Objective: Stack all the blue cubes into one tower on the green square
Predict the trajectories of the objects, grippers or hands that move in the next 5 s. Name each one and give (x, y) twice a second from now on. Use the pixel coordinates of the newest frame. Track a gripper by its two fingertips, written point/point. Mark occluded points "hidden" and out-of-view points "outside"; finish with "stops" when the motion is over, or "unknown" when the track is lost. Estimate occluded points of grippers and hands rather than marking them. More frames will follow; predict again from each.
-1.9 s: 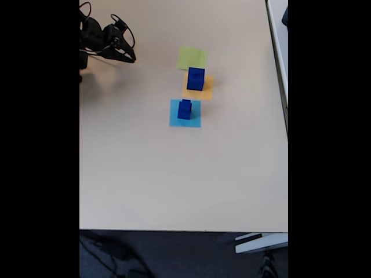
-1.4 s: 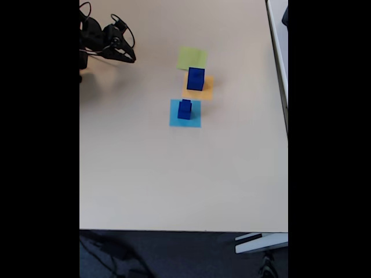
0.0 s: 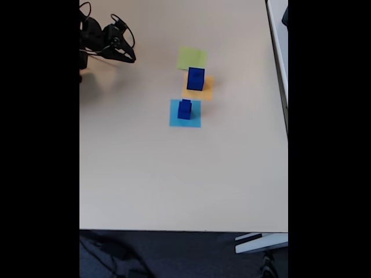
gripper: (133, 64)/(133, 64) (133, 65)/(133, 65) (142, 64)/(142, 64) (150, 57)/(150, 57) (154, 57)/(154, 57) (169, 59)/(169, 59) (190, 62)/(190, 62) (198, 61)/(198, 64) (199, 66)/(199, 69) (201, 68)/(201, 73) (202, 66)/(202, 70)

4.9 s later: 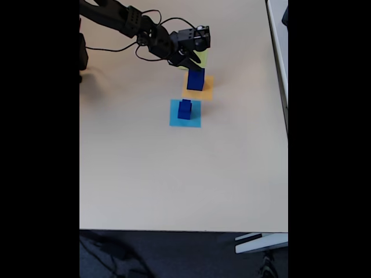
tiny blue cube: (195, 74) (195, 74) (195, 74) (195, 74) (195, 74) (196, 73) (199, 75) (197, 84) (189, 93) (187, 98) (187, 100)
gripper: (202, 65)/(202, 70) (201, 66)/(202, 71) (200, 67)/(200, 72) (198, 71)/(198, 76) (196, 72)/(196, 77) (195, 71)/(195, 72) (200, 72)/(200, 73) (196, 86)/(195, 88) (189, 92)/(189, 93) (188, 96)/(188, 97) (188, 99)/(188, 100)

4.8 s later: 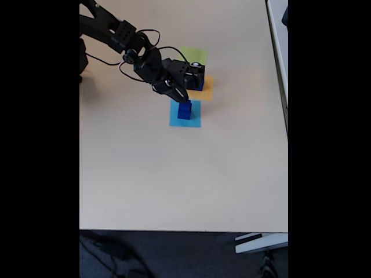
gripper: (188, 99)/(188, 100) (189, 99)/(188, 101) (188, 100)/(188, 102) (191, 100)/(190, 105) (205, 78)/(204, 86) (207, 59)/(206, 72) (202, 62)/(200, 84) (199, 65)/(198, 87) (199, 66)/(199, 84) (198, 69)/(199, 82) (198, 69)/(199, 79)

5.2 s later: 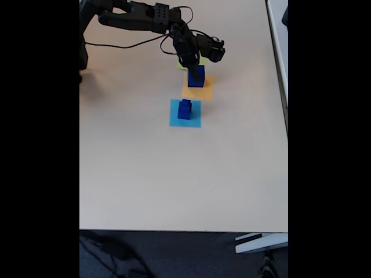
large blue cube: (196, 76) (195, 68) (194, 59) (193, 53) (192, 53) stops
gripper: (198, 68)/(199, 79) (199, 58)/(199, 69) (201, 45)/(200, 56) (197, 45)/(195, 56) (196, 46)/(195, 56) (195, 47)/(193, 58) (195, 46)/(192, 63) (208, 35)/(210, 54) (212, 58)/(213, 74) (205, 78)/(205, 95) (196, 86)/(196, 102)

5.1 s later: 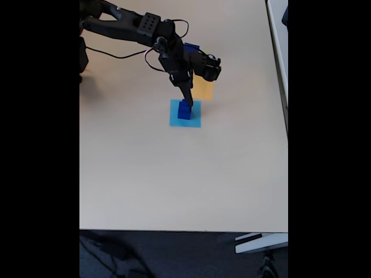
gripper: (193, 89)/(193, 104) (190, 91)/(190, 105) (189, 93)/(189, 107) (187, 96)/(187, 109) (189, 96)/(189, 107) (188, 96)/(189, 105) (188, 97)/(188, 104) (187, 98)/(187, 104) (187, 99)/(187, 105) (186, 99)/(186, 105) (186, 99)/(186, 102)

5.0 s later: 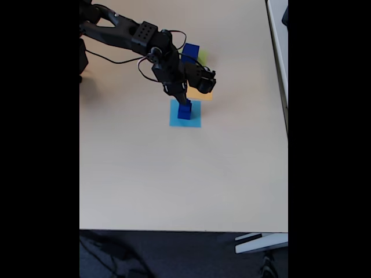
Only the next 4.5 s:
tiny blue cube: (186, 101) (186, 101) (191, 78) (192, 60) (194, 42) (192, 44) (191, 46) stops
gripper: (186, 99)/(186, 102) (185, 99)/(185, 100) (191, 76)/(191, 77) (201, 47)/(201, 49) (196, 41)/(196, 42) (193, 46)/(193, 47) (193, 45)/(192, 46) (191, 48)/(191, 49) (191, 48)/(190, 51) (193, 45)/(192, 50)

